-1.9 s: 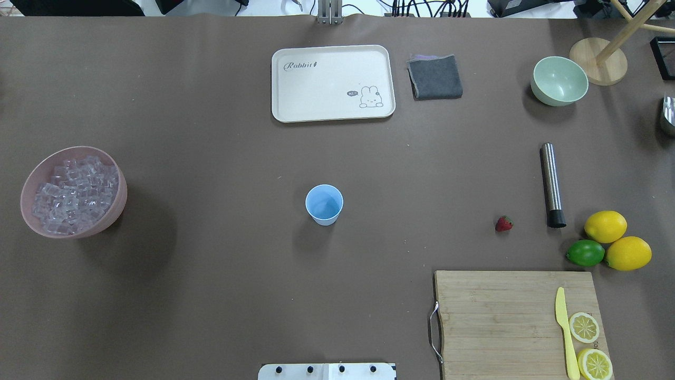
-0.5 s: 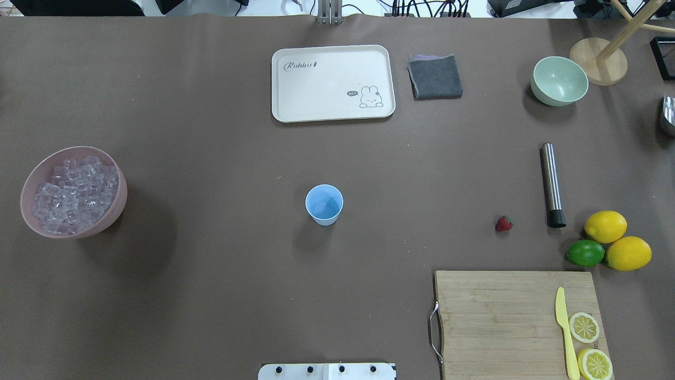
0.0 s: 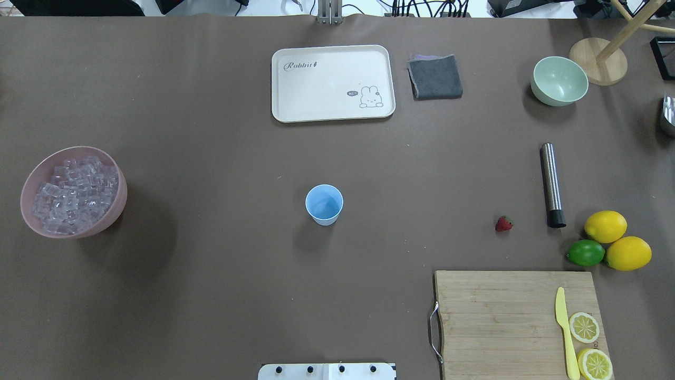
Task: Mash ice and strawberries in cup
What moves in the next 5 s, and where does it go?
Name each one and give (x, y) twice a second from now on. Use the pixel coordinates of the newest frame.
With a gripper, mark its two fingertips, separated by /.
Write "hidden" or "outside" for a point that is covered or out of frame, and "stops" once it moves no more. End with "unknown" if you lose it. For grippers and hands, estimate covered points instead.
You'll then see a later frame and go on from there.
robot's left gripper: outside outside outside outside outside outside/(41, 158) (52, 206)/(93, 185) (63, 219)/(101, 200) (68, 221)/(101, 205) (72, 222)/(101, 208) (75, 225)/(103, 213)

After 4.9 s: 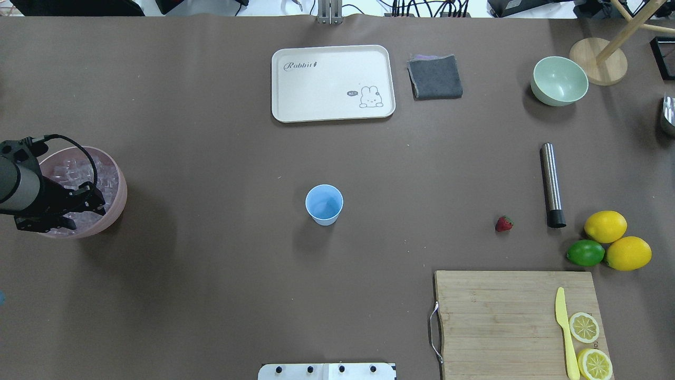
clear ice cube: (83, 223) (83, 223) (83, 223) (83, 224) (84, 215) (87, 202) (90, 189) (149, 188) (224, 191) (297, 195) (317, 204)
robot's left gripper: (74, 225)/(102, 212) (74, 227)/(102, 216) (76, 229)/(102, 219) (77, 229)/(99, 221) (81, 229)/(93, 224) (77, 221)/(89, 216) (76, 191)/(88, 186) (150, 170)/(161, 165) (241, 181)/(253, 177) (291, 194)/(303, 191) (309, 200)/(325, 196)

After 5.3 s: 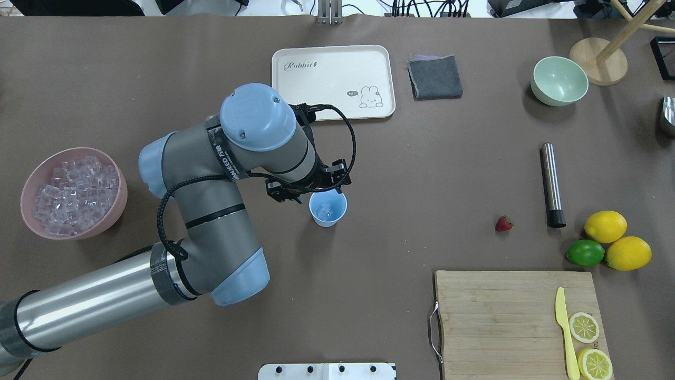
robot's left gripper: (306, 197)/(332, 190) (223, 162)/(265, 159) (113, 147)/(154, 163) (64, 155)/(101, 179) (47, 164)/(77, 194) (35, 188)/(65, 212) (43, 202)/(70, 221) (42, 212)/(65, 227) (45, 217)/(64, 229) (48, 220)/(64, 230) (53, 222)/(61, 227)

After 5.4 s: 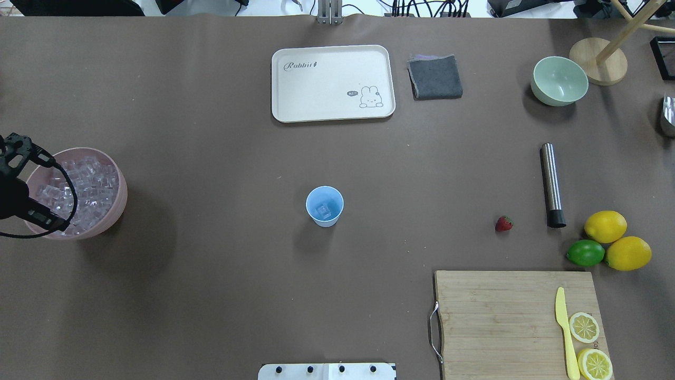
clear ice cube: (62, 229) (103, 201) (195, 185) (288, 201) (331, 211) (325, 210) stops
robot's left gripper: (56, 221)/(64, 226) (93, 192)/(102, 197) (210, 178)/(220, 180) (313, 200)/(324, 202) (327, 204)/(338, 206) (317, 203)/(337, 207) (284, 185)/(324, 195) (195, 153)/(230, 170) (105, 144)/(143, 158) (58, 152)/(100, 165) (63, 155)/(97, 179)

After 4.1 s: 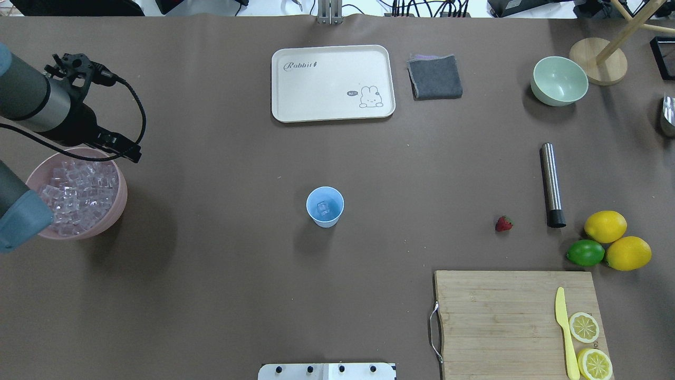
robot's left gripper: (98, 145)/(137, 158) (54, 153)/(96, 167) (65, 154)/(97, 180) (75, 152)/(90, 189) (95, 168)/(101, 206) (99, 182)/(104, 217) (103, 192)/(106, 209) (101, 195)/(102, 205) (94, 178)/(96, 187) (150, 167)/(156, 174) (240, 200)/(247, 206)

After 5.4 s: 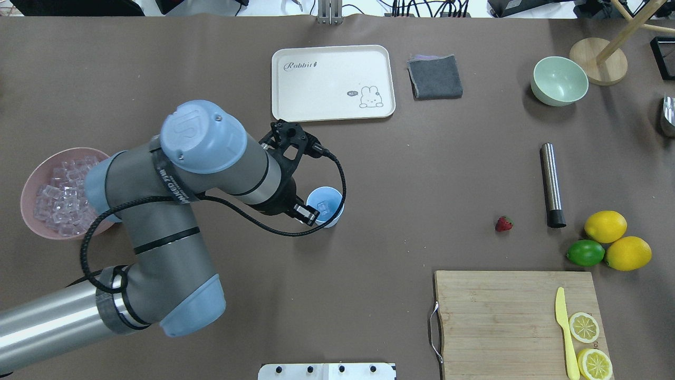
clear ice cube: (313, 222) (319, 219) (325, 216) (331, 213) stops
robot's left gripper: (296, 212)/(305, 217) (323, 209)/(331, 215) (327, 203)/(335, 208) (314, 191)/(341, 209) (283, 181)/(320, 200) (207, 176)/(247, 184) (145, 159)/(186, 162) (82, 122)/(119, 129) (52, 107)/(89, 115) stops
robot's right gripper: outside outside outside outside outside (667, 161)/outside (570, 165)/(610, 161) (508, 186)/(546, 182) (497, 205)/(532, 201) (493, 219)/(525, 214) (492, 227)/(518, 223)

